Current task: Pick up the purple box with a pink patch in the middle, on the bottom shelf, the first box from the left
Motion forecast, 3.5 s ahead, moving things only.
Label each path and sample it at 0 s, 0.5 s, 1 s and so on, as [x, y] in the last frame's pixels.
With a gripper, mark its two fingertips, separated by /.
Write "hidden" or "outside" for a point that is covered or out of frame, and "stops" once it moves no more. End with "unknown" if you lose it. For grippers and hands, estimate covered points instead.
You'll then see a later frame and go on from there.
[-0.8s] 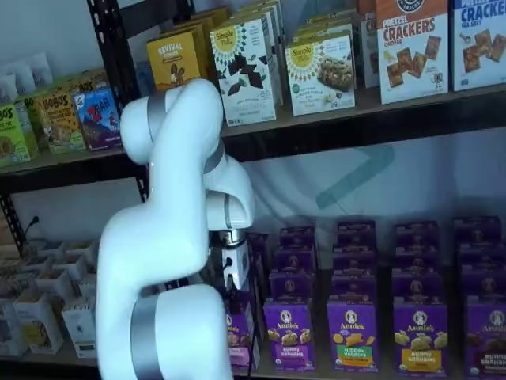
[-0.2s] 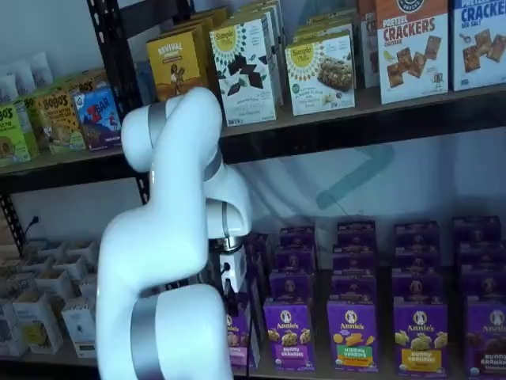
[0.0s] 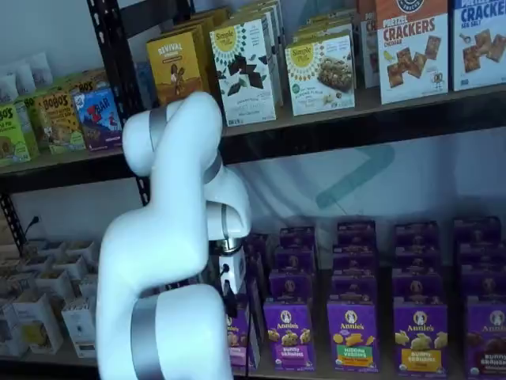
gripper: [233, 313]/[241, 291] [232, 318]/[241, 297] [233, 323]/[242, 302] [233, 328]/[241, 307] [235, 328]/[241, 312] stops

